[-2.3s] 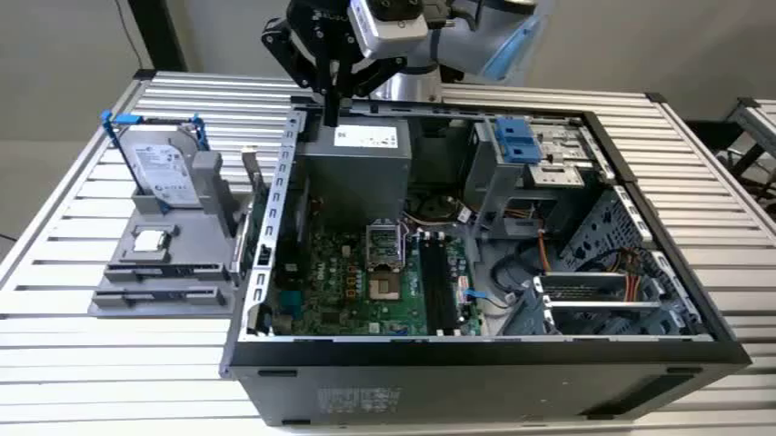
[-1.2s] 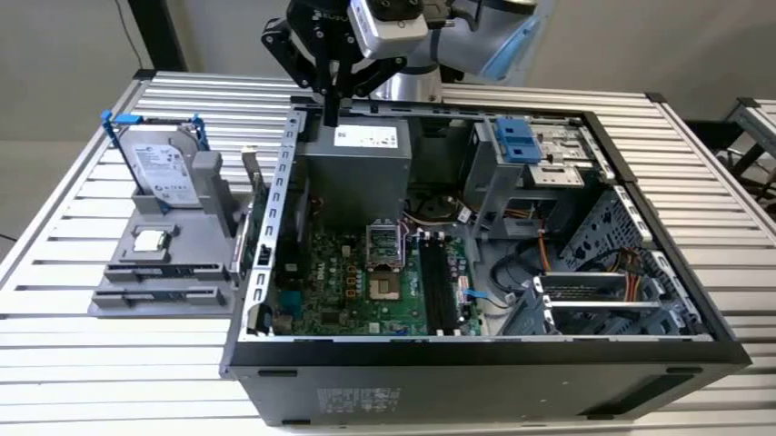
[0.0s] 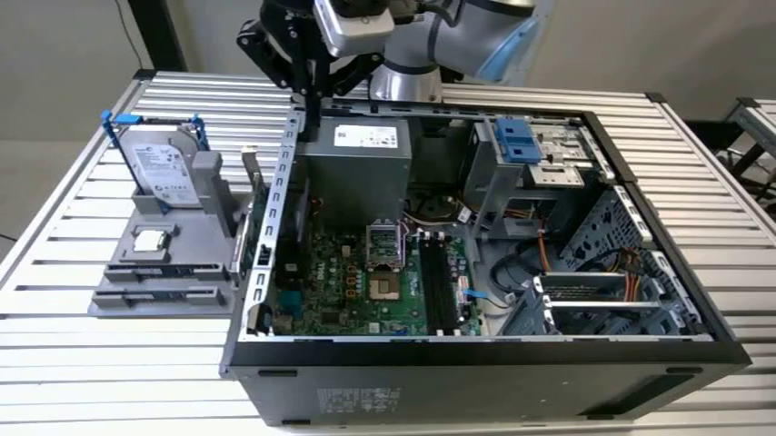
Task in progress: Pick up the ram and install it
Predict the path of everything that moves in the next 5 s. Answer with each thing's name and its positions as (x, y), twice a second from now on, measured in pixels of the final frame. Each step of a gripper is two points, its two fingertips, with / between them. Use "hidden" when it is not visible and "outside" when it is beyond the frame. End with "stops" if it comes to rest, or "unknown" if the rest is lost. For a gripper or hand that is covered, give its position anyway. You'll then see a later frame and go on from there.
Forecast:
gripper: (316, 123)/(316, 123) (300, 122)/(300, 122) (278, 122)/(278, 122) (256, 121)/(256, 121) (233, 120)/(233, 120) (211, 120)/(211, 120) (189, 119)/(189, 119) (168, 119)/(168, 119) (147, 118)/(147, 118) (145, 118)/(145, 118) (140, 124)/(140, 124)

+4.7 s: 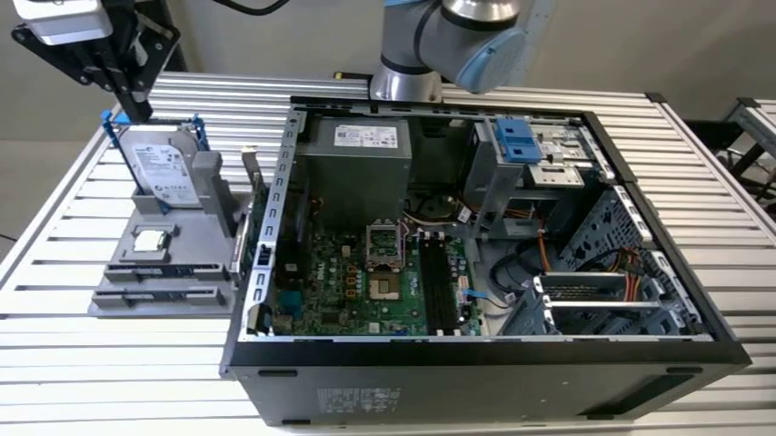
gripper: (144, 119)/(144, 119) (137, 128)/(137, 128) (129, 140)/(129, 140) (122, 151)/(122, 151) (115, 163)/(115, 163) (108, 173)/(108, 173) stops

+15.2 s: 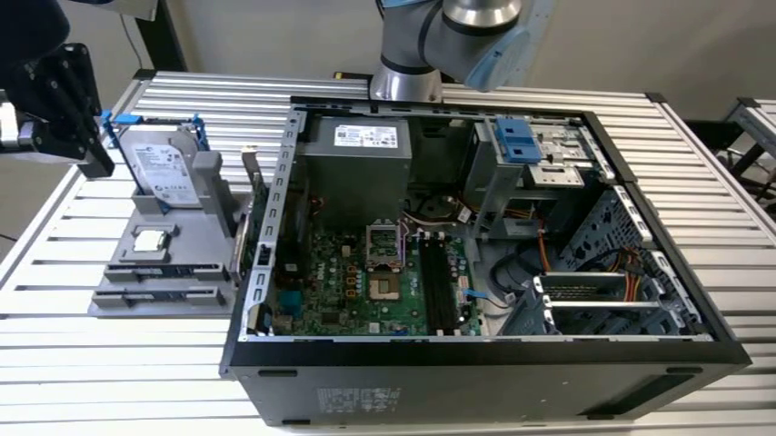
gripper: (107, 131)/(86, 200) (107, 131)/(86, 200) (107, 131)/(86, 200) (111, 137)/(87, 206) (115, 143)/(91, 212) (119, 148)/(96, 216) (120, 155)/(98, 222) (123, 162)/(102, 228) (126, 167)/(105, 234) (129, 173)/(109, 239) (133, 180)/(112, 245)

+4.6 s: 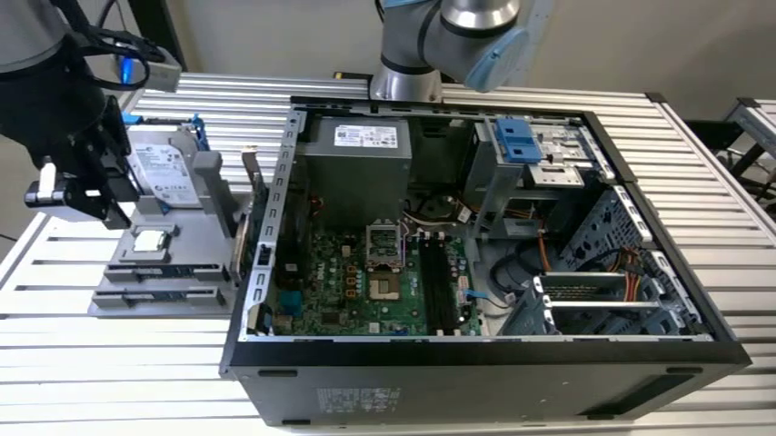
gripper: (130, 175)/(109, 241) (134, 181)/(113, 246) (136, 186)/(116, 251) (139, 191)/(119, 255) (140, 195)/(121, 260) (142, 200)/(123, 264) (143, 204)/(124, 269) (144, 208)/(126, 273) (146, 212)/(128, 276) (148, 216)/(130, 280) (150, 221)/(132, 285)

